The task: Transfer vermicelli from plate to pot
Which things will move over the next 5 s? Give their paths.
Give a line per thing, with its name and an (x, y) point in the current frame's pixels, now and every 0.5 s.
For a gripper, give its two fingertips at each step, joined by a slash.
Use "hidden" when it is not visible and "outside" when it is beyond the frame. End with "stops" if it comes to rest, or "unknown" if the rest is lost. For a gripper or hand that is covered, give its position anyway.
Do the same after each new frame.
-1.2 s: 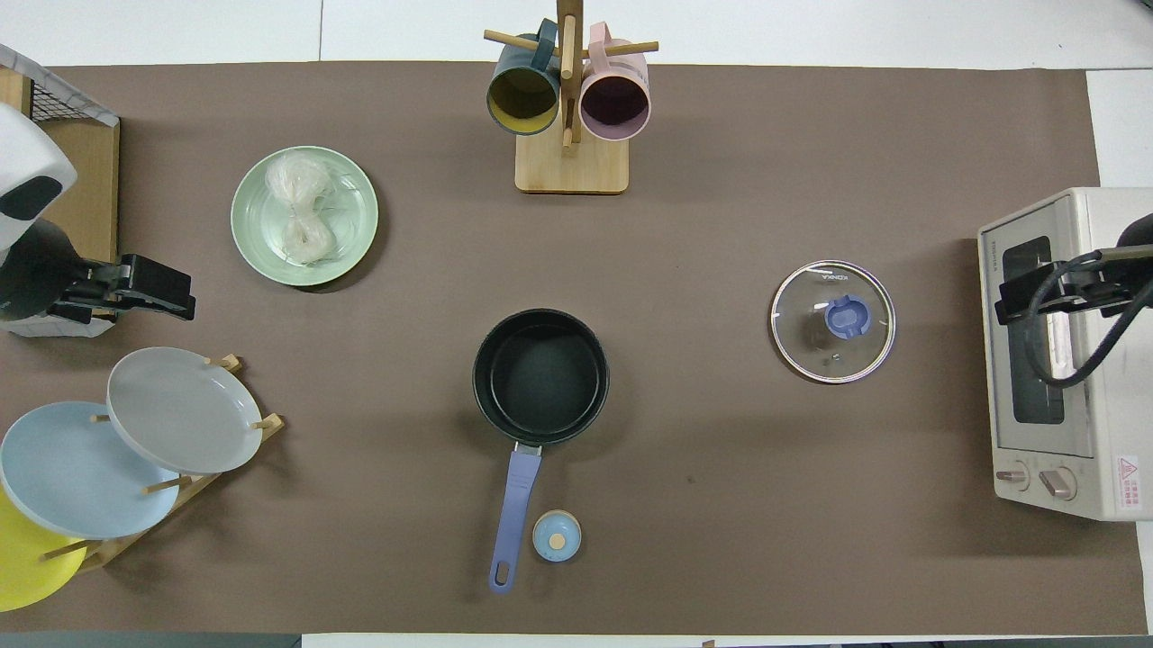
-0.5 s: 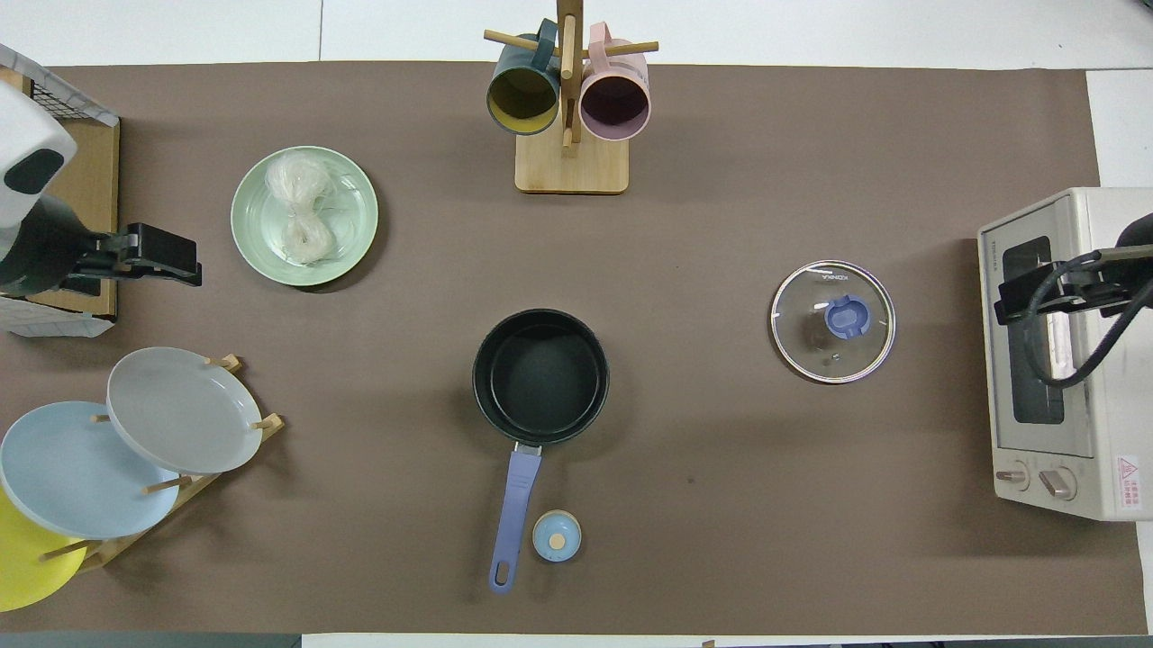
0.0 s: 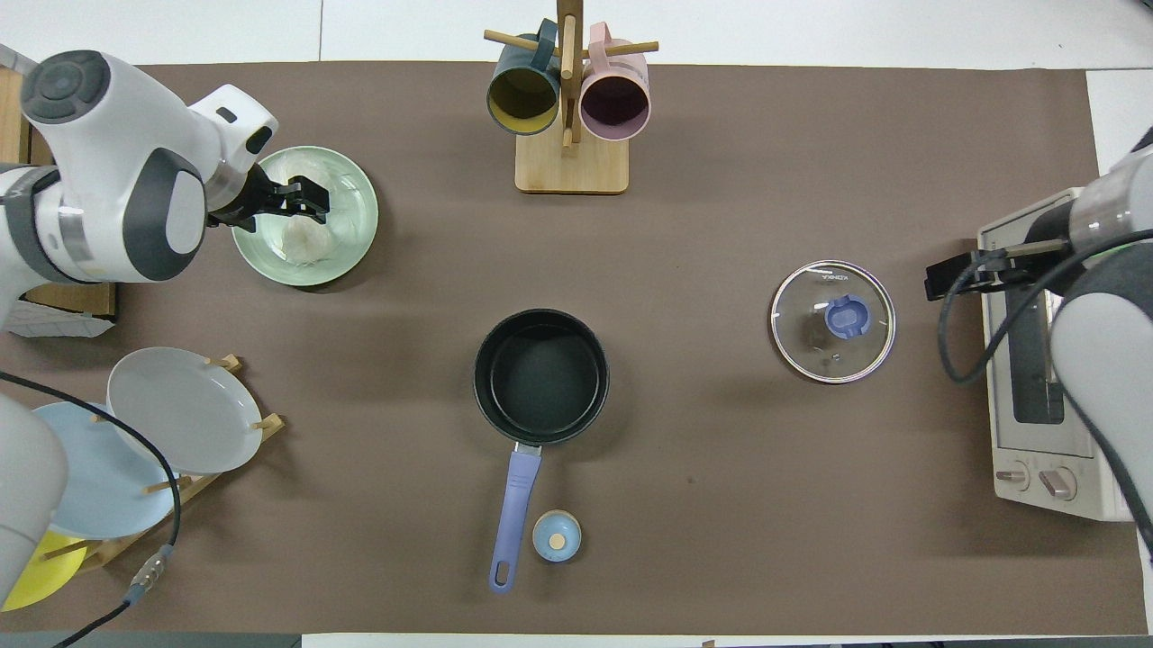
white vermicelli bundle: (301, 207) (301, 207) (303, 207) (306, 213) (455, 339) (557, 416) (544, 392) (539, 382) hidden hidden hidden
glass lid with blue knob: (832, 322) (832, 322) (832, 322) (832, 322) (830, 323) (832, 319) (822, 307) (762, 302) (625, 346) hidden hidden
robot's left gripper: (314, 213)/(248, 222) (337, 211)/(276, 215) (324, 214)/(295, 215) (311, 210)/(293, 213) (521, 338)/(499, 343) (555, 404)/(537, 408) (557, 382)/(536, 385) (440, 288)/(359, 304) (234, 279)/(141, 285) (221, 284)/(129, 291) (200, 295)/(104, 303)
robot's right gripper: (1025, 279)/(938, 288) (917, 270)/(846, 281) (873, 293)/(810, 307) (867, 303)/(808, 321) (857, 307)/(816, 321) (859, 304)/(817, 319) (880, 280)/(835, 297) (803, 283)/(752, 296) (650, 334)/(595, 339) (552, 360)/(501, 361) (555, 365)/(505, 365)

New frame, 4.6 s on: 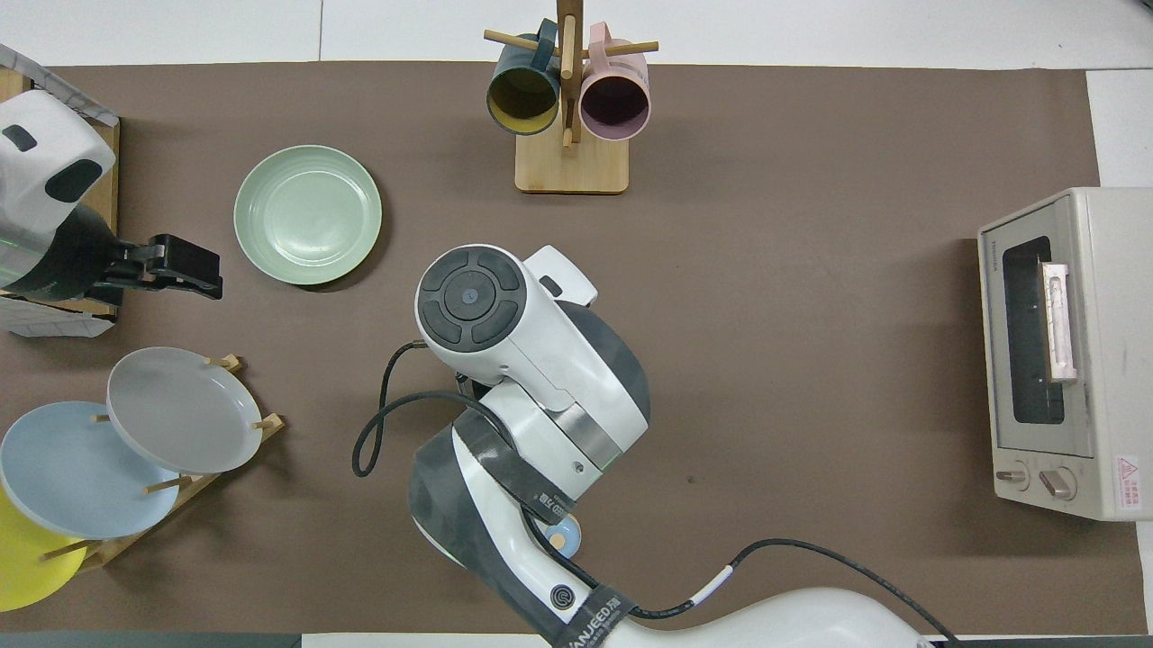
robot's left gripper: (212, 284)/(118, 291) (202, 297)/(106, 305) (204, 298)/(109, 306) (207, 303)/(111, 310) (207, 305)/(110, 312) (205, 305)/(108, 312) stops
robot's right gripper: (551, 360)/(500, 360) (555, 366)/(505, 366) (557, 365)/(507, 365) (568, 368)/(519, 366) (566, 371)/(517, 367) (566, 372)/(516, 368) (604, 332)/(530, 322) (792, 282)/(704, 275) (1038, 285)/(938, 290) (1050, 314)/(954, 318) (1059, 314)/(963, 316)

